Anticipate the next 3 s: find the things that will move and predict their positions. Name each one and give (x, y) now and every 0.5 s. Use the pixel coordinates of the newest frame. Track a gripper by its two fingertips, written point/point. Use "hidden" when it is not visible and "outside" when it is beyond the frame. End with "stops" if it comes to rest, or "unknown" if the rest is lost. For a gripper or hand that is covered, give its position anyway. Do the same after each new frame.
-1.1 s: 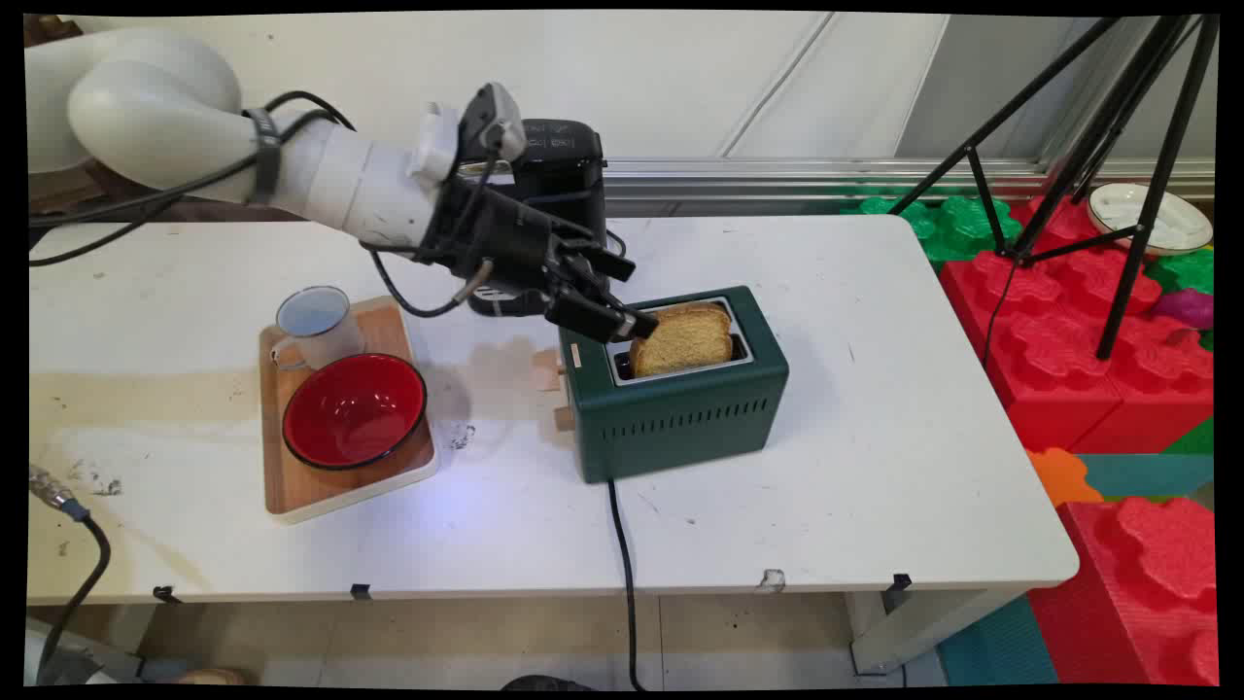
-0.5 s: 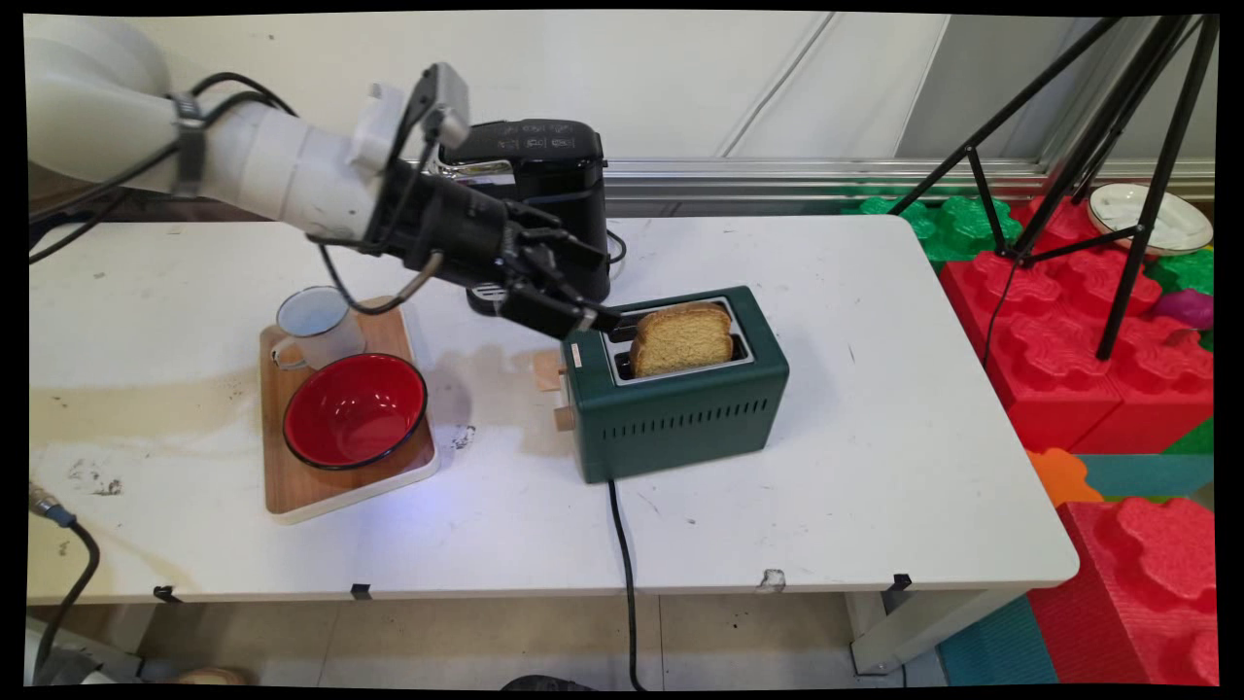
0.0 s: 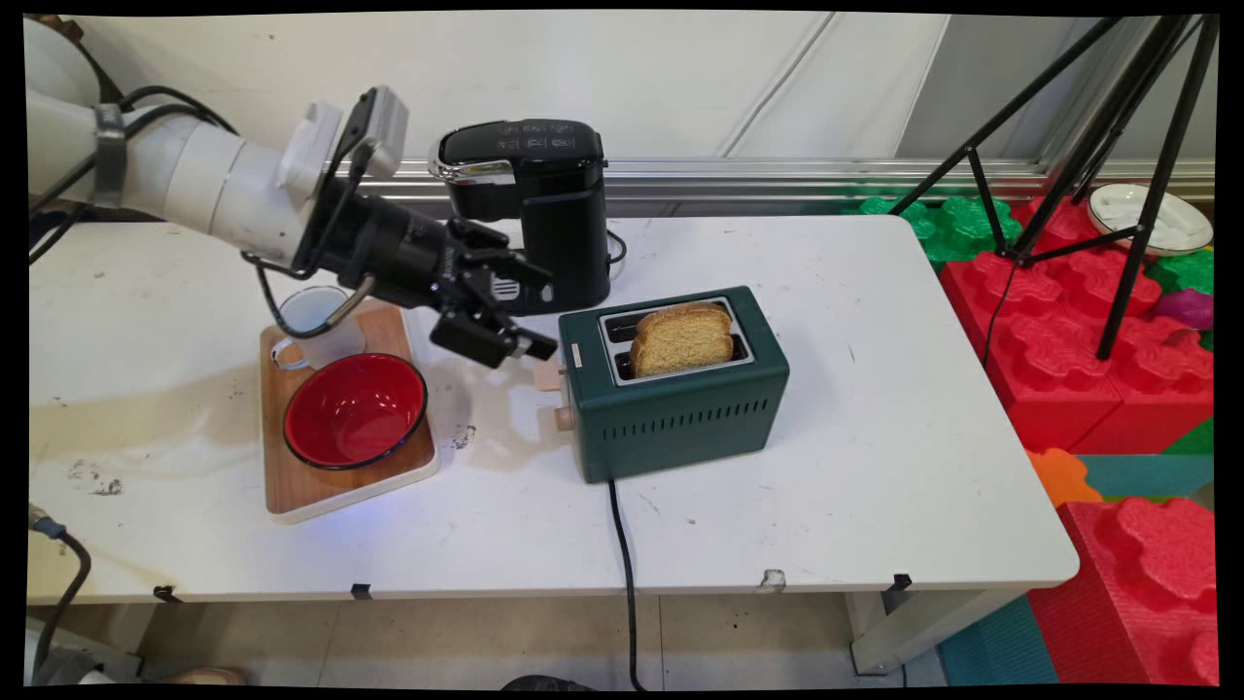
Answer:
slice of bread: (682, 346) (682, 346) (682, 346) (682, 347) (682, 353) (680, 367) (680, 371)
beige toaster lever: (548, 369) (548, 369) (548, 369) (548, 371) (549, 379) (550, 394) (550, 399)
black robot gripper: (552, 348)/(548, 280) (536, 350)/(532, 301) (533, 354)/(532, 335) (541, 359)/(543, 352) (553, 369)/(555, 361) (553, 384)/(555, 377) (552, 391)/(554, 383)

